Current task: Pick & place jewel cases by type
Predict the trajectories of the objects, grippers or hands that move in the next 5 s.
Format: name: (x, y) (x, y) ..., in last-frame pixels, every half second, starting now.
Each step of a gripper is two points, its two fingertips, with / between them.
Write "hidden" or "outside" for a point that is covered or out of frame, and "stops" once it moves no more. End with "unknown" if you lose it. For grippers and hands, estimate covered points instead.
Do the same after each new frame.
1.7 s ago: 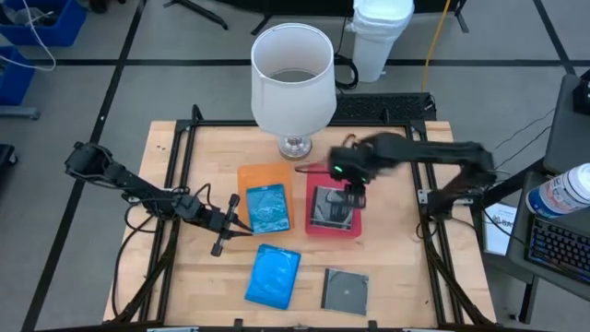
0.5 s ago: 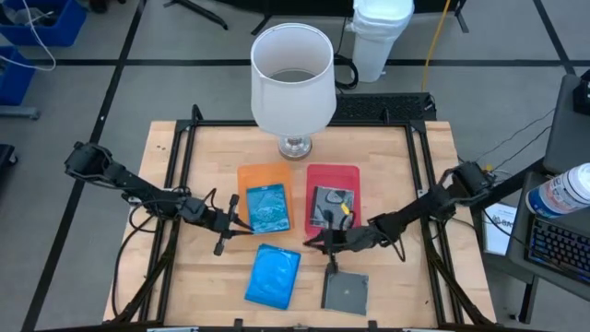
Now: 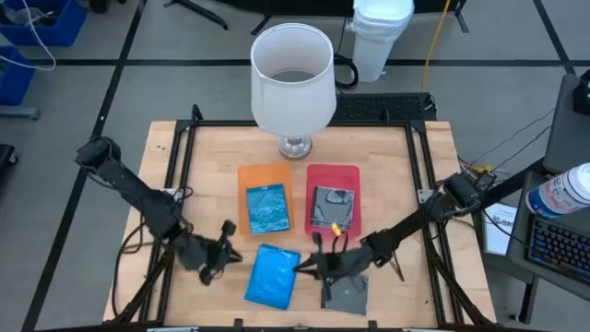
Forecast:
robot's left gripper: (244, 259)/(243, 262) (239, 289)/(237, 291) (239, 278)/(238, 280) (247, 267)/(245, 269) (250, 264)/(249, 266) (252, 263)/(251, 265) (250, 262)/(249, 264) (255, 265)/(254, 267) (258, 267)/(257, 269) (263, 268)/(262, 270) (266, 269)/(265, 272)
robot's right gripper: (292, 270)/(292, 270) (286, 270)/(286, 270) (290, 259)/(290, 259) (297, 274)/(297, 274) (297, 276)/(299, 274) (297, 277)/(304, 274) (292, 279)/(299, 275) (290, 278)/(297, 274) (291, 278)/(297, 274) (293, 275)/(299, 271) (285, 283)/(289, 279)

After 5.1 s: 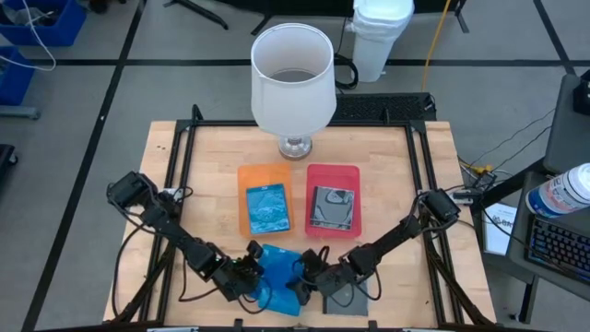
glossy blue pouch: (279, 279) (277, 283) (278, 250) (280, 215) (271, 201) (265, 199) (263, 201) (262, 203) (262, 205) (265, 204) (268, 204)
robot's left gripper: (266, 269)/(265, 271) (253, 278)/(252, 280) (246, 286)/(245, 289) (237, 275)/(236, 277) (237, 274)/(236, 276) stops
robot's right gripper: (285, 284)/(288, 280) (283, 287)/(283, 286) (288, 271)/(288, 271) (288, 222)/(288, 222) (277, 201)/(277, 201) (271, 195)/(271, 195) (271, 199)/(271, 198) (268, 203)/(269, 203) (268, 205)/(269, 204) (272, 208)/(276, 204) (273, 208)/(276, 204)

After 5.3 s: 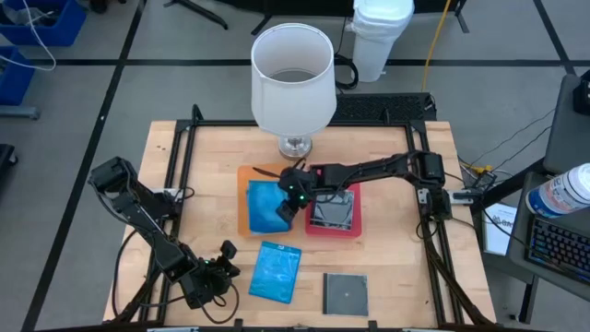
robot's left gripper: (241, 272)/(240, 274) (241, 272)/(240, 274) (241, 272)/(240, 274) (237, 270)/(236, 273) (243, 293)/(241, 295) (262, 287)/(261, 290) (285, 294)/(283, 296) (310, 304)/(308, 306) (314, 302)/(312, 304) (319, 296)/(317, 298) (316, 295)/(314, 297)
robot's right gripper: (281, 210)/(285, 206) (280, 206)/(284, 202) (285, 209)/(289, 204) (298, 259)/(298, 259) (321, 303)/(321, 303) (335, 296)/(335, 295) (335, 285)/(335, 285) (363, 279)/(363, 279) (374, 284)/(374, 284) (378, 293)/(380, 292) (373, 293)/(377, 290)

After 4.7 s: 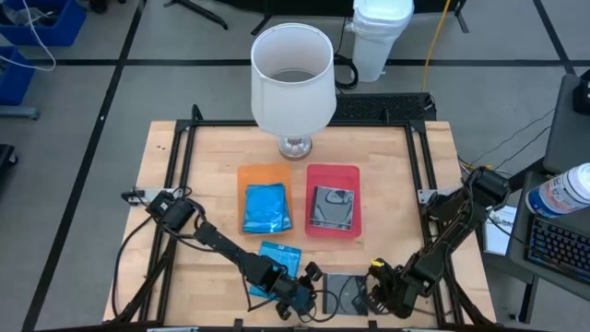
robot's left gripper: (317, 296)/(316, 298) (316, 295)/(314, 297) (317, 291)/(316, 294) (316, 291)/(314, 293) (318, 290)/(317, 292) (322, 294)/(320, 296) (324, 291)/(323, 293) (327, 291)/(325, 293) (330, 288)/(328, 290) (333, 286)/(332, 287) (334, 283)/(333, 284)
robot's right gripper: (374, 299)/(376, 297) (373, 292)/(376, 289) (363, 287)/(367, 282) (357, 284)/(362, 279) (351, 279)/(355, 273) (349, 279)/(352, 273) (349, 280)/(352, 274) (348, 280)/(352, 274) (347, 277)/(350, 270) (343, 275)/(347, 268) (341, 276)/(345, 269)

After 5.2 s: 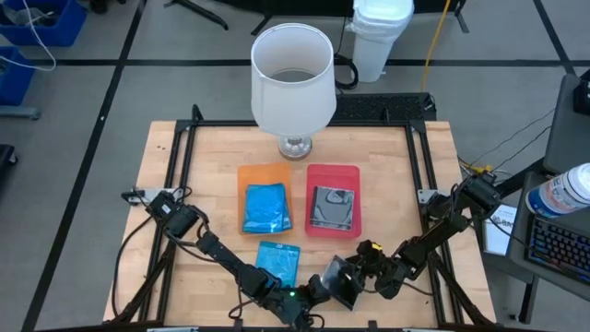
grey CD jewel case: (341, 283) (334, 267) (332, 259) (326, 256) (321, 253) (318, 242) (309, 255) (307, 267) (308, 277) stops
robot's left gripper: (335, 281)/(334, 282) (335, 251)/(335, 252) (335, 257)/(335, 259) (333, 259)/(332, 261) (333, 265)/(332, 267) (331, 267)/(330, 269) (326, 281)/(325, 283) (315, 288)/(314, 290) (285, 306)/(285, 309) (284, 285)/(279, 302) (297, 265)/(292, 285)
robot's right gripper: (341, 276)/(345, 269) (339, 291)/(341, 284) (337, 291)/(339, 283) (334, 281)/(337, 274) (331, 268)/(335, 263) (330, 262)/(332, 258) (327, 269)/(327, 268) (327, 281)/(328, 280) (331, 287)/(331, 285) (330, 284)/(330, 282) (329, 279)/(329, 277)

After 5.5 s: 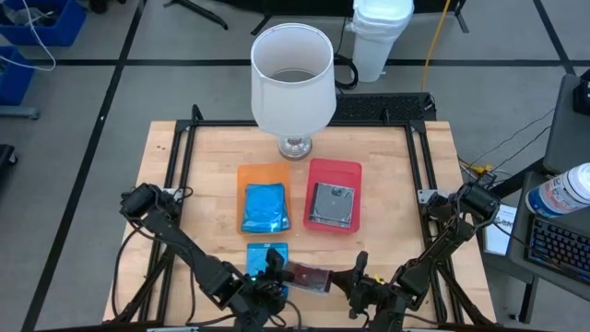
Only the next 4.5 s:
grey CD jewel case: (307, 278) (303, 277) (293, 267) (299, 250) (298, 257) (308, 256) (311, 255) (313, 254) (314, 253) (318, 260)
robot's left gripper: (296, 274)/(296, 277) (293, 274)/(293, 276) (283, 268)/(283, 269) (289, 255)/(289, 255) (288, 262)/(287, 261) (299, 260)/(299, 259) (300, 259)/(299, 259) (304, 256)/(303, 256) (303, 256)/(302, 256) (299, 271)/(298, 272)
robot's right gripper: (329, 277)/(330, 275) (329, 281)/(330, 274) (330, 278)/(336, 261) (323, 284)/(328, 268) (338, 271)/(344, 256) (346, 258)/(345, 248) (335, 253)/(331, 245) (325, 266)/(320, 255) (322, 264)/(321, 262) (323, 264)/(323, 262)

